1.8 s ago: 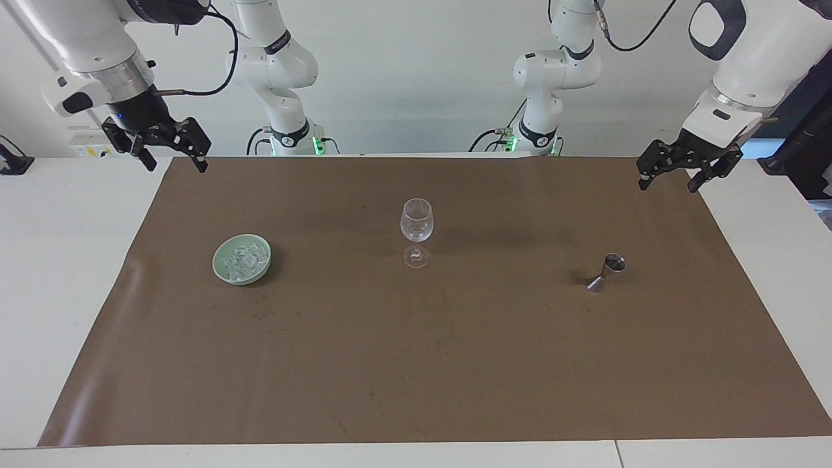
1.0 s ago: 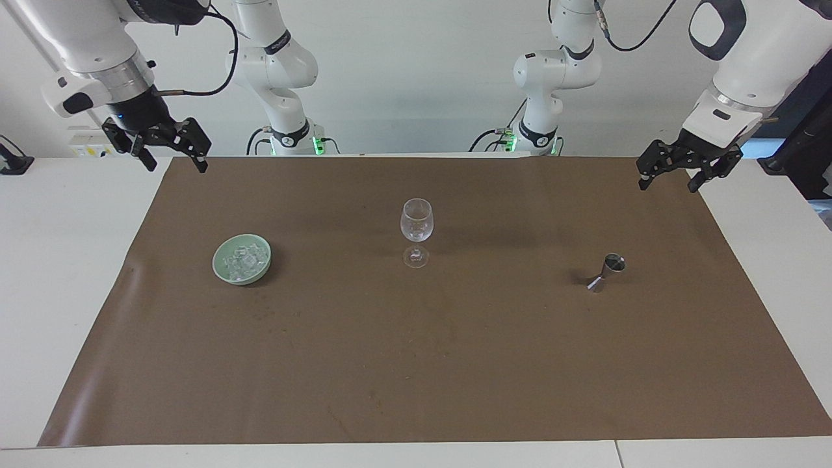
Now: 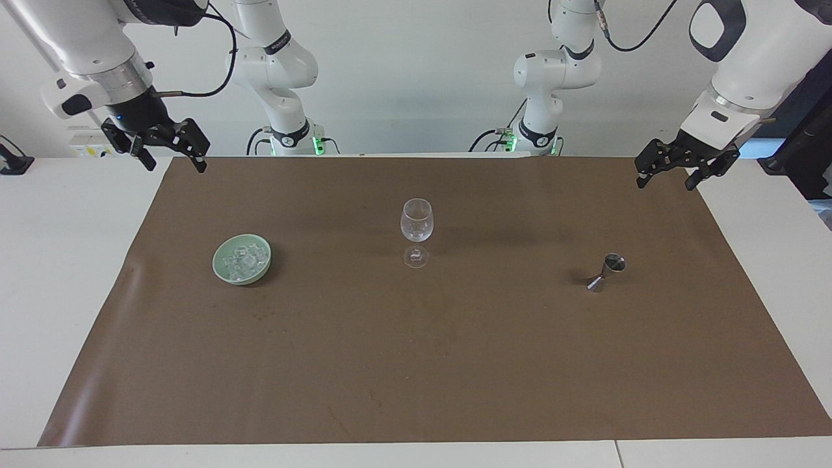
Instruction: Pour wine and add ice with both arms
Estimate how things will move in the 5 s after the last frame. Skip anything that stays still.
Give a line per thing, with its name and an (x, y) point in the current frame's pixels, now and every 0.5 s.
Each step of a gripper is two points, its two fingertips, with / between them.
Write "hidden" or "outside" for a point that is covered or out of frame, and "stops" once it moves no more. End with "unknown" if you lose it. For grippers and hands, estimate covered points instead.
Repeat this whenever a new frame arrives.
robot's left gripper: (643, 184)/(688, 186) (637, 189)/(680, 190) (626, 239)/(657, 230) (653, 278)/(651, 248) (662, 304)/(646, 269) (672, 307)/(650, 274) (641, 299)/(621, 268) (619, 291)/(598, 262) (611, 293)/(590, 264) (615, 293)/(593, 264) (614, 293)/(594, 269)

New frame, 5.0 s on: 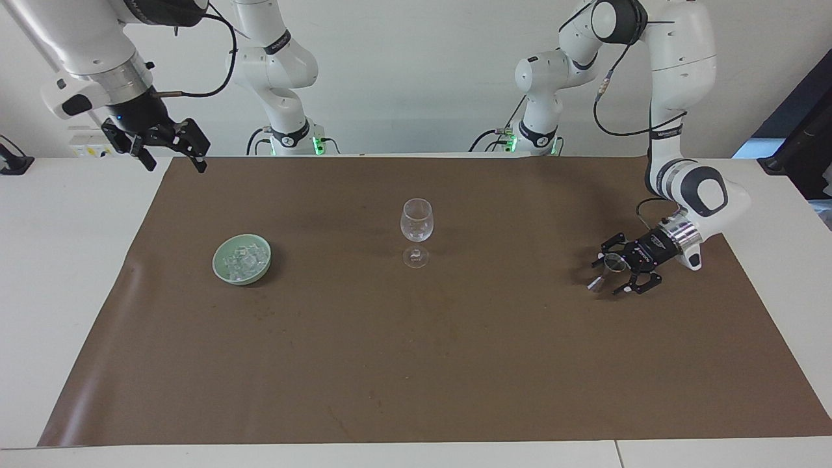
steel jigger: (606, 272) (607, 267) (607, 256) (570, 217) (522, 200) (470, 203) (460, 205) (452, 207) (445, 210) stops
robot's left gripper: (615, 294)/(594, 268) (605, 286)/(600, 279) (604, 269)/(599, 262) (566, 231)/(563, 224) (514, 211)/(512, 203) (465, 214)/(464, 207) (459, 217)/(458, 210) (454, 222)/(453, 215) stops

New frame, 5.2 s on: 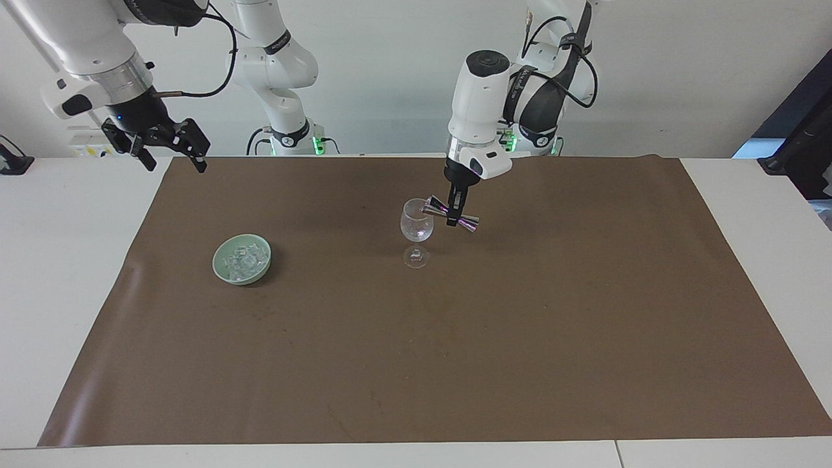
steel jigger: (451, 214) (449, 212) (449, 206) (445, 203) (451, 207) (455, 215) (466, 226) (528, 238) (580, 243) (608, 261) (631, 267)
robot's left gripper: (451, 225)/(452, 219) (449, 221)/(451, 216) (452, 216)/(454, 211) (446, 211)/(449, 206) (453, 215)/(455, 210) (455, 226)/(455, 220) (465, 237)/(464, 231) (526, 250)/(525, 244) (578, 255)/(575, 248) (605, 274)/(601, 267) (628, 280)/(623, 272)
robot's right gripper: (154, 167)/(201, 169) (154, 167)/(201, 169) (154, 167)/(201, 169) (154, 167)/(201, 169) (156, 167)/(203, 169) (169, 176)/(216, 176) (200, 216)/(243, 215) (212, 243)/(252, 239) (217, 257)/(253, 253) (226, 261)/(256, 257) (230, 266)/(255, 261)

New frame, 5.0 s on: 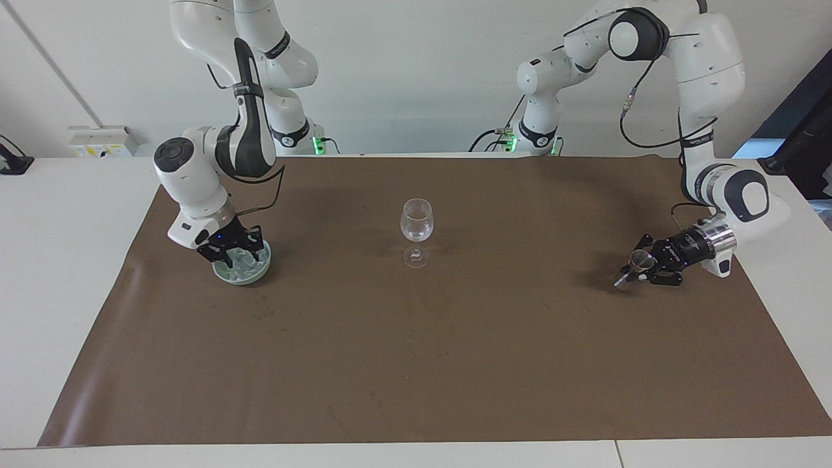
clear ice cube: (248, 259) (248, 259) (248, 259) (248, 259) (248, 259) (248, 259) (248, 259) (247, 259) (243, 259) (250, 241) (331, 203)
robot's left gripper: (628, 279)/(624, 272) (630, 282)/(625, 274) (628, 282)/(620, 271) (644, 286)/(625, 257) (682, 278)/(669, 249) (707, 265)/(697, 236) (689, 242)/(696, 218) (652, 227)/(681, 216) (655, 212)/(694, 211) (627, 191)/(670, 193) (623, 192)/(666, 194)
robot's right gripper: (230, 267)/(255, 260) (232, 267)/(255, 260) (235, 267)/(256, 260) (237, 266)/(255, 260) (239, 265)/(255, 260) (241, 264)/(254, 260) (243, 262)/(254, 259) (244, 262)/(253, 259) (239, 264)/(249, 261) (237, 247)/(248, 244) (327, 204)/(340, 202)

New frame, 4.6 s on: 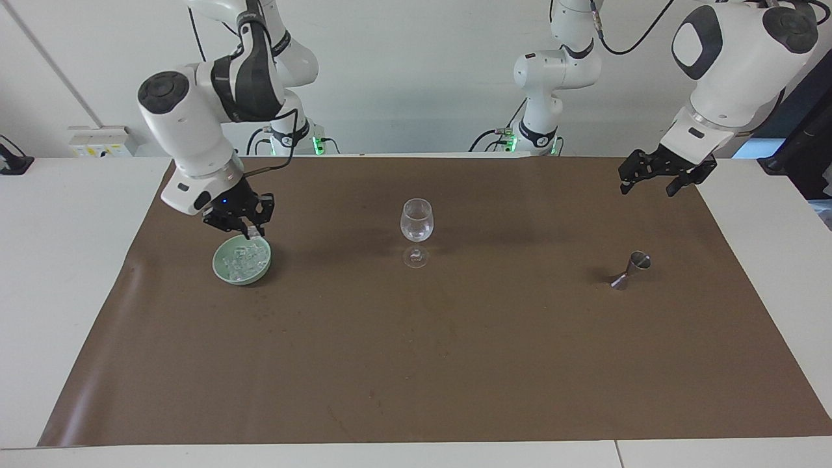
clear ice cube: (254, 234) (358, 192) (412, 197) (420, 204) (419, 217) (420, 230) stops
robot's right gripper: (248, 237)/(260, 234) (355, 195)/(367, 194) (412, 201)/(424, 200) (416, 214)/(427, 213) (412, 213)/(423, 212) (410, 211)/(425, 210) (377, 211)/(401, 211) (256, 203)/(302, 207) (172, 158)/(219, 162) (136, 138)/(183, 140) (142, 145)/(188, 148)

